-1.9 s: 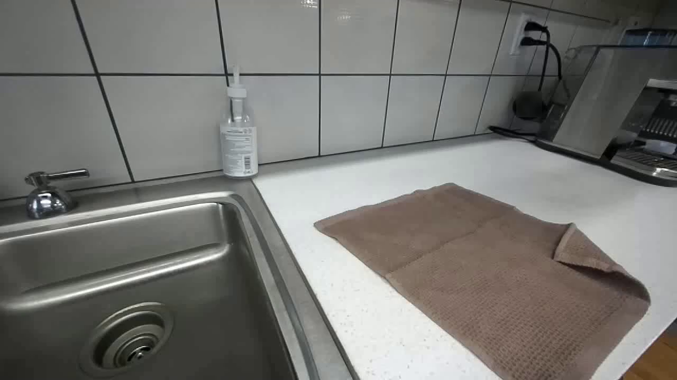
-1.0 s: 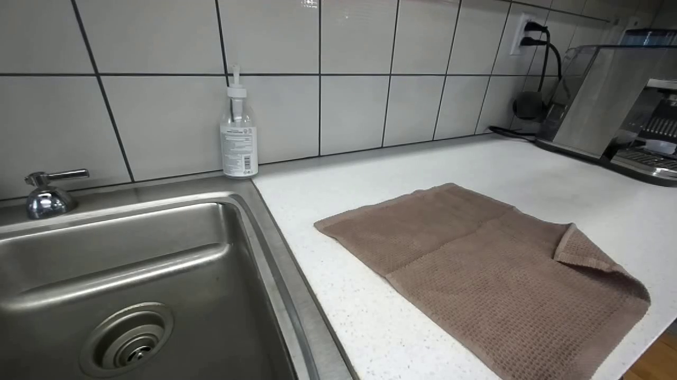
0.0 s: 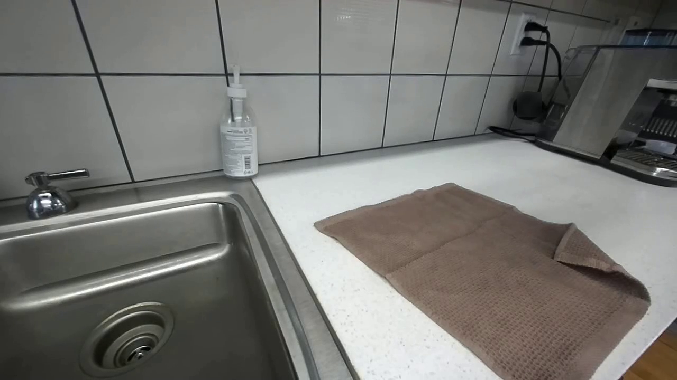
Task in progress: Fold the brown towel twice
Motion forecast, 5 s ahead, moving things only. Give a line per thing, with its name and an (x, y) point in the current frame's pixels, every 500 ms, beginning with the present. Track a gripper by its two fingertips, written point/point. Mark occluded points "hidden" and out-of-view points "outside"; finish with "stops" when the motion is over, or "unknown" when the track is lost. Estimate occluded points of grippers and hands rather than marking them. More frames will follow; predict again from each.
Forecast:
gripper: outside (664, 135)/outside (624, 151)/(657, 191) (605, 175)/(639, 220) (600, 195)/(631, 244) (603, 210)/(631, 262) (600, 220)/(624, 272) (583, 220)/(603, 272) (573, 223)/(591, 274) (566, 225)/(583, 275) (566, 235)/(576, 263)

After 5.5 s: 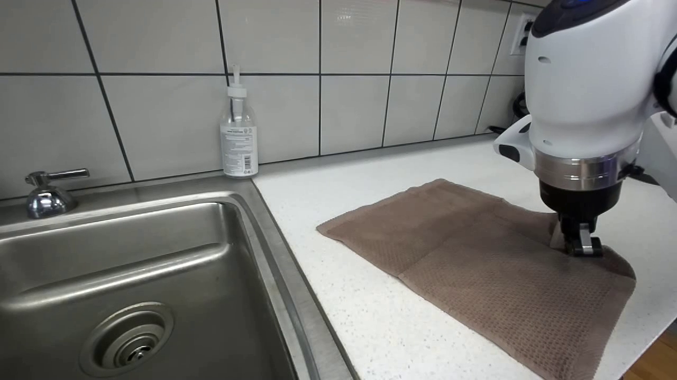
brown towel: (495, 265) (496, 264) (497, 263) (498, 261) (498, 259) (497, 255) (493, 251) (489, 247) (486, 247) (480, 250) (467, 254)
gripper: (572, 249)/(572, 250) (581, 245)/(581, 246) (587, 220)/(588, 221) (584, 196)/(584, 197) (576, 178)/(576, 179) (563, 165)/(563, 166) (548, 144)/(548, 145) (523, 132)/(524, 133) (510, 134)/(510, 135) (488, 143)/(488, 144) (451, 145)/(451, 146)

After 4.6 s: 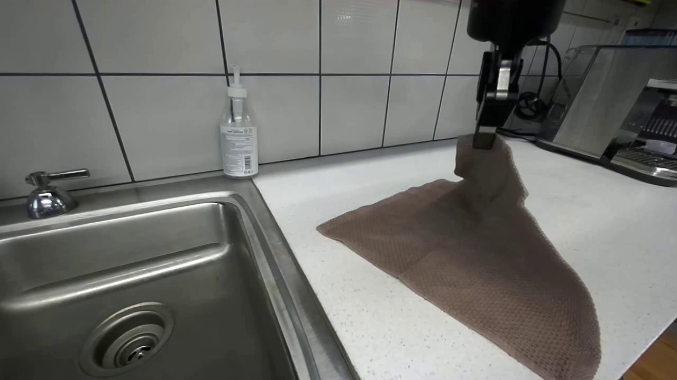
brown towel: (478, 251) (464, 254) (459, 257) (457, 259) (454, 260) (451, 261) (449, 261) stops
gripper: (481, 144)/(481, 145) (444, 145)/(444, 146) (419, 151)/(419, 152) (401, 166)/(401, 168) (374, 175)/(374, 176) (363, 183)/(363, 185) (363, 199)/(362, 200) (361, 203)/(361, 204) (365, 187)/(355, 207) (375, 159)/(353, 195) (392, 145)/(369, 177)

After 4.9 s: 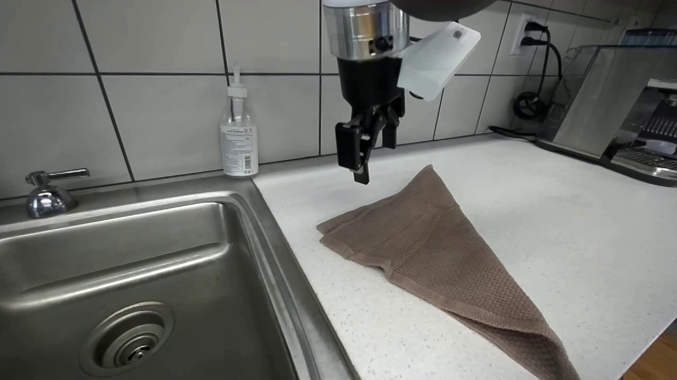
gripper: (386, 147)/(363, 180) (408, 145)/(383, 173) (425, 143)/(397, 164) (441, 139)/(412, 157) (441, 140)/(412, 158) (440, 157)/(403, 170) (440, 166)/(400, 176) (435, 167)/(395, 174) (438, 169)/(399, 176) (445, 172)/(406, 179) (445, 174)/(407, 181)

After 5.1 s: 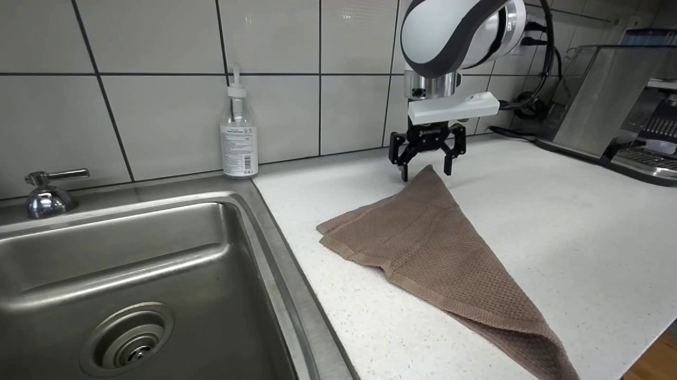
brown towel: (444, 263) (444, 263) (444, 263) (444, 263) (445, 258) (444, 250) (444, 247) stops
gripper: (445, 174)/(407, 181) (444, 175)/(407, 182) (433, 181)/(418, 184) (427, 182)/(426, 182) (429, 174)/(428, 174) (426, 161)/(425, 162) (425, 153)/(424, 153) (426, 151)/(425, 151) (433, 149)/(432, 149) stops

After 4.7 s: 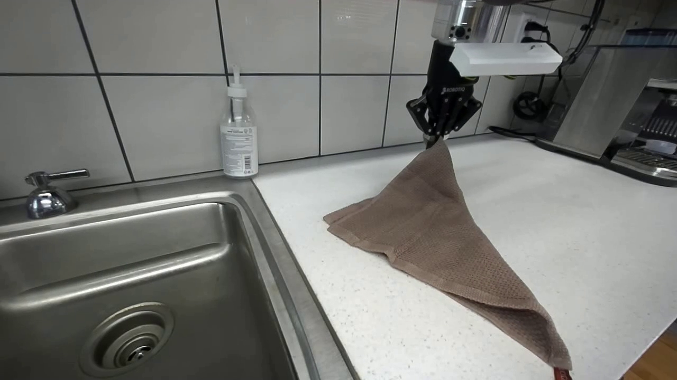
brown towel: (444, 244) (444, 241) (444, 240) (445, 238) (446, 238) (448, 241) (452, 247) (454, 254) (457, 259) (460, 263) (461, 265)
gripper: (432, 152)/(431, 152) (435, 143)/(434, 143) (439, 143)/(438, 143) (447, 142)/(446, 142) (461, 143)/(460, 143) (471, 151)/(469, 151) (482, 164)/(481, 165) (494, 191)/(493, 192) (496, 203)/(495, 204) (504, 215)/(503, 216) (512, 231)/(511, 232)

